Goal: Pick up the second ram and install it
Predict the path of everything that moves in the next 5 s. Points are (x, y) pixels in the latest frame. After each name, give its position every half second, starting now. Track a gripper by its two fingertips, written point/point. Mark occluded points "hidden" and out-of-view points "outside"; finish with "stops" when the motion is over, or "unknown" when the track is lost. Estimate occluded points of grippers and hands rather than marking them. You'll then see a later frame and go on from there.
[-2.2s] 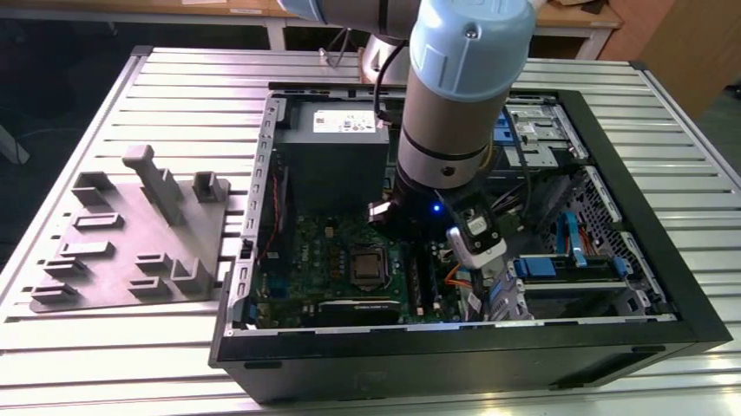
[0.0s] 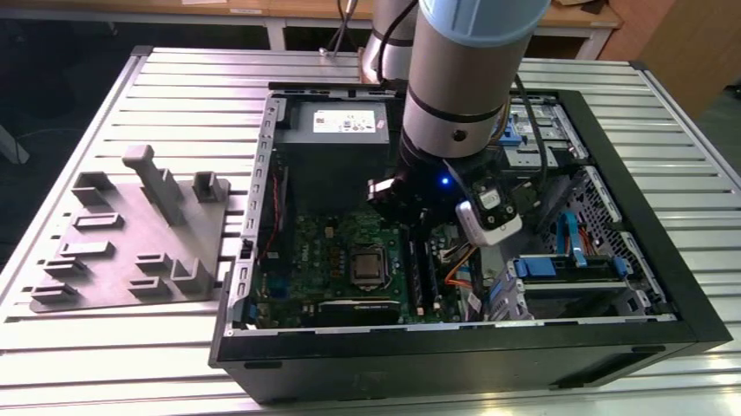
gripper: (423, 235)/(413, 235) (423, 235)/(413, 235) (419, 235)/(417, 235) (418, 235)/(418, 235) (418, 235)/(418, 235) (418, 235)/(418, 235) (418, 233)/(418, 233) (417, 227)/(417, 227) (416, 222)/(416, 222) stops

